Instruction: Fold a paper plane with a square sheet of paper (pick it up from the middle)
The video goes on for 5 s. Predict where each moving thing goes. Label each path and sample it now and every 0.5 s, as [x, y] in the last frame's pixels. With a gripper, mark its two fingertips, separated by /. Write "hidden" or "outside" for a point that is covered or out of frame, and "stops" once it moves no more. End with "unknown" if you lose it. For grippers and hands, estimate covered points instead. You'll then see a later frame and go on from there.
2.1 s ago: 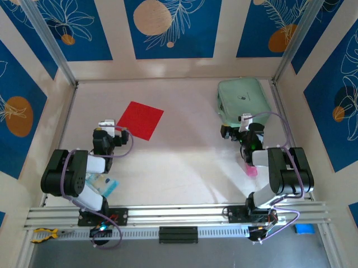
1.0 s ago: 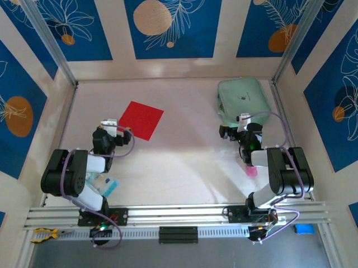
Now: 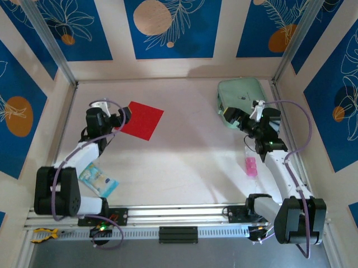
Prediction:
red square paper sheet: [140, 120] [140, 120] [140, 120] [145, 126] [159, 141] [167, 150] [167, 150] [167, 152] stops
robot's left gripper: [109, 114]/[126, 109] [127, 115]/[141, 109] [135, 112]/[149, 107] [135, 123]/[149, 117] [154, 141]/[167, 133] [159, 145]/[176, 143] [159, 145]/[175, 146] [156, 152]/[173, 150] [147, 140]/[166, 140] [154, 145]/[173, 147] [157, 151]/[176, 152]
robot's right gripper: [226, 110]/[239, 117] [214, 120]/[227, 129] [210, 123]/[223, 130] [205, 132]/[219, 138] [207, 137]/[221, 143] [204, 142]/[216, 148] [200, 146]/[213, 152] [203, 148]/[216, 155] [201, 146]/[214, 152] [199, 149]/[214, 155] [200, 151]/[216, 159]

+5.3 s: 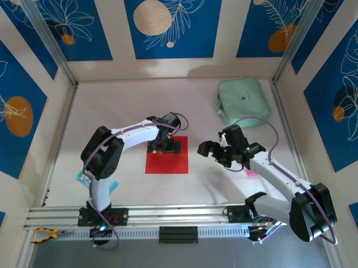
red square paper sheet: [167, 155] [167, 155] [167, 155] [167, 155] [167, 155] [168, 155] [168, 155] [174, 150] [180, 147] [187, 148] [190, 148]
robot's left gripper: [157, 152]/[176, 153] [157, 152]/[176, 154] [157, 151]/[176, 153] [158, 152]/[177, 153] [158, 153]/[177, 154] [159, 153]/[177, 154] [163, 153]/[174, 154] [170, 148]/[177, 148] [175, 147]/[182, 146] [182, 147]/[188, 145] [185, 147]/[191, 145]
robot's right gripper: [200, 152]/[216, 159] [200, 153]/[216, 160] [201, 152]/[217, 160] [201, 152]/[217, 160] [201, 153]/[217, 160] [201, 152]/[217, 159] [206, 147]/[222, 152] [208, 152]/[224, 160] [206, 146]/[219, 156] [204, 143]/[216, 151] [205, 145]/[217, 153]

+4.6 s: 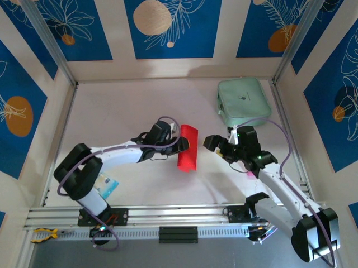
red square paper sheet: [188, 148] [190, 148] [191, 150] [189, 155] [186, 157] stops
robot's left gripper: [182, 148]/[189, 146] [186, 147]/[192, 145] [187, 151]/[192, 147] [184, 156]/[189, 152] [175, 159]/[186, 155] [173, 158]/[183, 156] [173, 160]/[182, 158] [173, 160]/[182, 158] [173, 160]/[183, 158] [175, 159]/[184, 156] [176, 160]/[184, 157]
robot's right gripper: [204, 143]/[217, 151] [205, 145]/[217, 153] [204, 146]/[216, 154] [199, 150]/[212, 158] [197, 151]/[210, 158] [195, 155]/[206, 160] [194, 158]/[199, 160] [190, 160]/[191, 160] stops

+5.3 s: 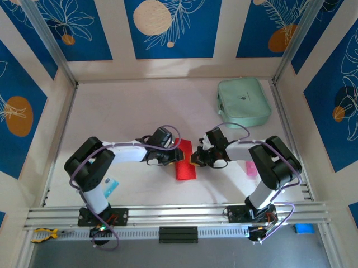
robot's right gripper: [191, 162]/[191, 162] [194, 152]/[196, 153] [204, 154]/[206, 156] [204, 155]/[207, 157] [203, 157]/[206, 158] [202, 158]/[205, 160] [202, 158]/[205, 160] [201, 160]/[203, 161] [193, 160]/[193, 160] stops

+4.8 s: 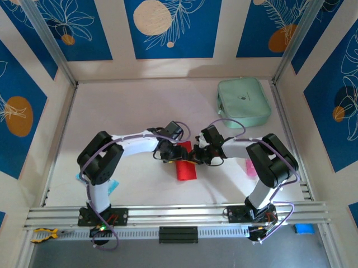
robot's left gripper: [174, 161]/[184, 160] [179, 153]/[180, 153] [187, 155]/[187, 155] [184, 161]/[184, 161] [180, 163]/[180, 163] [185, 163]/[185, 163] [180, 169]/[180, 169] [183, 171]/[183, 171] [180, 175]/[181, 175] [183, 177]/[183, 177] [181, 179]/[181, 179]

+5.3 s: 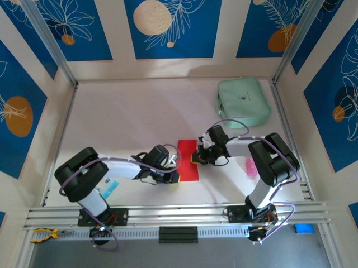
robot's left gripper: [178, 182]/[179, 182] [174, 174]/[174, 174] [177, 159]/[178, 159] [176, 161]/[176, 161] [178, 152]/[178, 152] [176, 155]/[176, 155] [176, 151]/[176, 151] [175, 150]/[175, 150] [175, 146]/[176, 145] [175, 145]/[176, 145] [172, 141]/[172, 141]

